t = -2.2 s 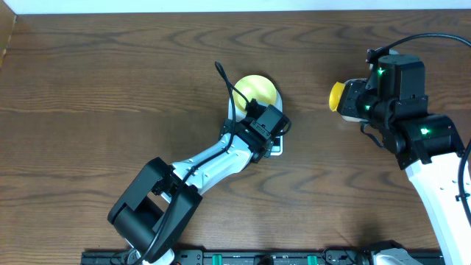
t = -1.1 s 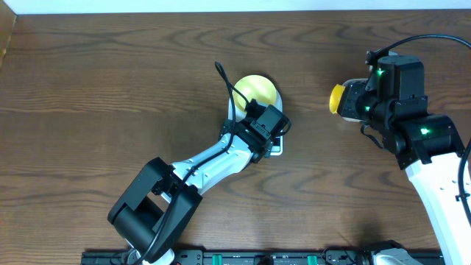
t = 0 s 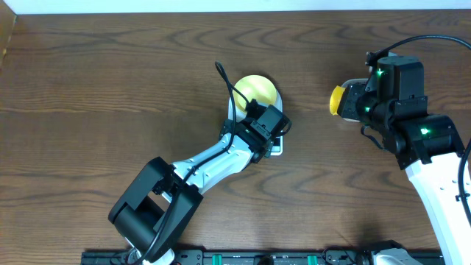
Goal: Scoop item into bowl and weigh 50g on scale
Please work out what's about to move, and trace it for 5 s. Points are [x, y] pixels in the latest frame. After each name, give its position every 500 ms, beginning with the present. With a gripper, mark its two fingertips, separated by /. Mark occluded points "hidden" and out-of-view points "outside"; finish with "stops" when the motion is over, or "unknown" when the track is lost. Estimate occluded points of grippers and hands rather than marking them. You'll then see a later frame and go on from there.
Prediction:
yellow measuring scoop: [341, 101] [341, 101] [343, 102] [346, 102] [350, 101] [350, 101] stops
robot's left gripper: [229, 129]/[260, 139] [230, 129]/[260, 138] [229, 130]/[259, 139] [226, 128]/[258, 137] [225, 120]/[259, 129] [225, 125]/[258, 135] stops
robot's right gripper: [347, 92]/[347, 92] [347, 93]/[347, 93] [348, 94]/[348, 94] [352, 92]/[352, 92] [355, 92]/[355, 92] [355, 92]/[355, 92] [356, 91]/[356, 91] [356, 91]/[356, 91] [356, 95]/[356, 95] stops

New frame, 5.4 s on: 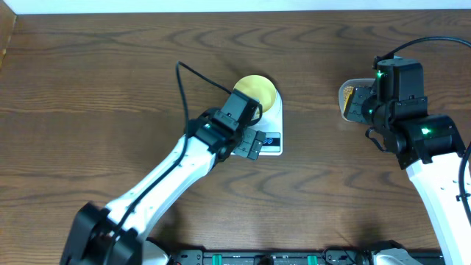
yellow measuring scoop: [354, 103] [354, 105] [353, 105] [352, 105] [352, 104] [358, 101] [371, 97] [373, 98] [374, 100] stops
robot's left gripper: [225, 128]/[257, 141] [215, 129]/[249, 147] [217, 135]/[249, 156] [219, 131]/[251, 151] [215, 130]/[248, 148] stops
robot's right gripper: [358, 96]/[358, 96] [357, 98]/[357, 98] [357, 97]/[357, 97] [356, 97]/[356, 97] [356, 97]/[356, 97] [362, 89]/[362, 89] [379, 81]/[379, 81] [375, 88]/[375, 88] [383, 89]/[383, 89] [376, 92]/[376, 92] [377, 93]/[377, 93]

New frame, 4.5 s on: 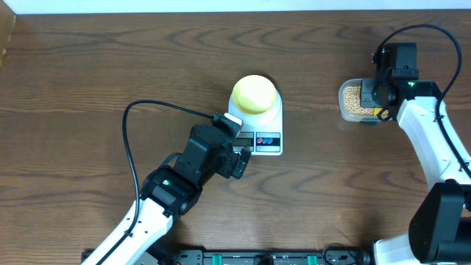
robot's right gripper: [376, 92]/[376, 92] [377, 93]/[377, 93] [372, 93]/[372, 93] [375, 96]/[375, 96] [370, 99]/[370, 99] [375, 102]/[375, 102] [380, 105]/[380, 105] [388, 106]/[388, 106] [388, 105]/[388, 105] [380, 108]/[380, 108] [381, 104]/[381, 104]

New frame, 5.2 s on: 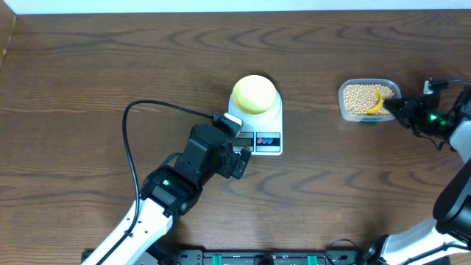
yellow measuring scoop: [374, 102] [373, 100] [375, 98] [382, 96] [381, 94] [380, 93] [376, 91] [360, 89] [344, 87] [325, 86] [300, 85]
robot's right gripper: [387, 102]/[387, 102] [388, 100]/[388, 100] [387, 99]/[387, 99] [396, 98]/[396, 98] [396, 95]/[396, 95] [396, 95]/[396, 95] [396, 95]/[396, 95] [389, 93]/[389, 93] [364, 90]/[364, 90] [343, 84]/[343, 84] [315, 83]/[315, 83]

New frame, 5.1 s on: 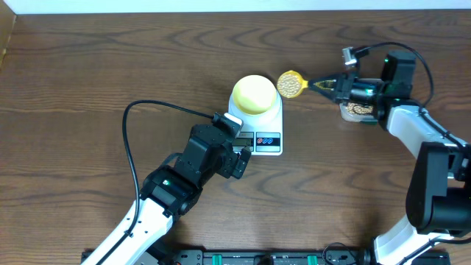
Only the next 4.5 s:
yellow measuring scoop: [295, 85] [285, 84] [274, 84] [264, 83] [263, 82] [261, 81] [260, 80] [259, 82] [263, 82] [285, 72]
robot's right gripper: [309, 83]/[309, 83] [289, 84]/[289, 84] [279, 83]/[279, 83] [276, 84]/[276, 84] [275, 83]/[275, 83] [272, 84]/[272, 84] [272, 84]/[272, 84] [272, 85]/[272, 85] [270, 88]/[270, 88] [302, 72]/[302, 72]

